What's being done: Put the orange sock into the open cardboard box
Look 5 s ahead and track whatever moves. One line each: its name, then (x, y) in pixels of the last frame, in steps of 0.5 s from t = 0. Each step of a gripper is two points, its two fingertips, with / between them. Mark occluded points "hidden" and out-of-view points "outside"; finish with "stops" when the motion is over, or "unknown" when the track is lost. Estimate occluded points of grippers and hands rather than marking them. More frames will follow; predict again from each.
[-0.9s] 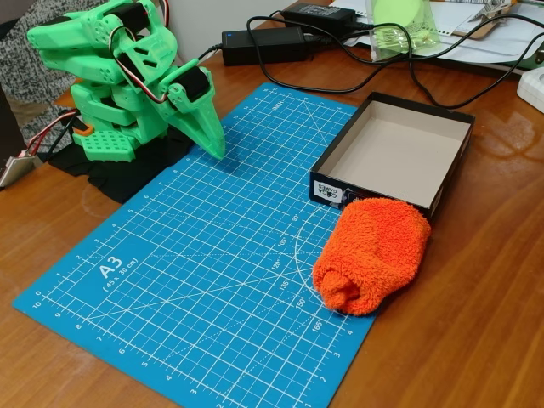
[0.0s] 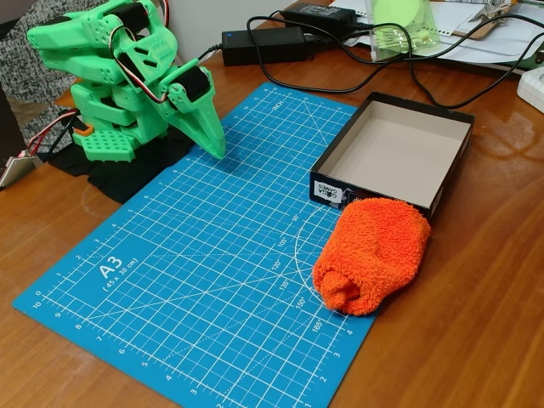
orange sock: (372, 254) (372, 254) (372, 254) (372, 254) (369, 255) (363, 220) (394, 104) (401, 123) (407, 143) (412, 158) (412, 158)
gripper: (223, 155)/(223, 155) (226, 157)/(226, 157) (257, 166)/(264, 162) (314, 226)/(354, 214) (340, 251)/(372, 251) (344, 224)/(346, 224) (385, 85)/(387, 84) (393, 98)/(395, 97) (387, 114)/(411, 98) (351, 112)/(367, 100) (224, 123)/(226, 122)

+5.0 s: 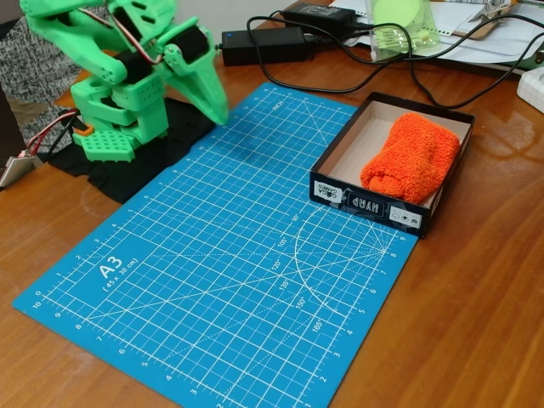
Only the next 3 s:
gripper: (224, 123)/(226, 122) (219, 149)/(219, 149) (220, 158)/(220, 158) (221, 159)/(221, 159) stops

